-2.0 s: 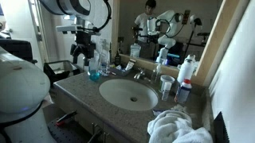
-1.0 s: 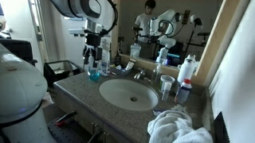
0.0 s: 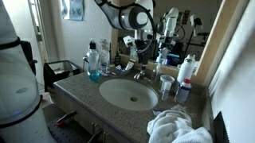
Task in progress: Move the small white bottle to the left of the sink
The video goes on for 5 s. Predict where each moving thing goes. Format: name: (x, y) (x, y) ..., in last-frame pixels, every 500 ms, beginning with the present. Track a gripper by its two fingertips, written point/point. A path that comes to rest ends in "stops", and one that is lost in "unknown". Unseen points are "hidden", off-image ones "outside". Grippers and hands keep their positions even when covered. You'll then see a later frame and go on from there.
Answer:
small white bottle: (166, 91) (166, 91) (166, 91) (166, 91) (166, 91) (166, 91) (166, 91) (166, 85) (165, 68) (146, 58) (127, 54)
gripper: (144, 69)/(141, 63) (160, 75)/(158, 69) (165, 82)/(164, 75) (168, 86)/(167, 80) (170, 89)/(169, 82) (170, 88)/(169, 86) (170, 88)/(169, 85) (170, 83)/(170, 80) (169, 70)/(169, 68) (149, 53)/(148, 52) (129, 49)/(128, 49)

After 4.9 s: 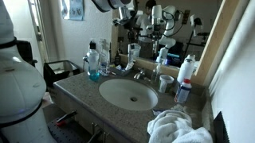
small white bottle: (131, 54) (118, 56) (114, 58) (111, 59) (109, 62) (109, 64) (111, 64) (111, 64) (113, 64) (114, 66) (115, 67)
gripper: (133, 49)/(132, 48) (120, 51)/(118, 51) (115, 56)/(114, 54) (114, 58)/(112, 56) (111, 60)/(109, 59) (112, 61)/(110, 59) (114, 60)/(112, 59) (114, 60)/(112, 59) (116, 61)/(114, 60) (118, 62)/(116, 61) (118, 64)/(116, 63)

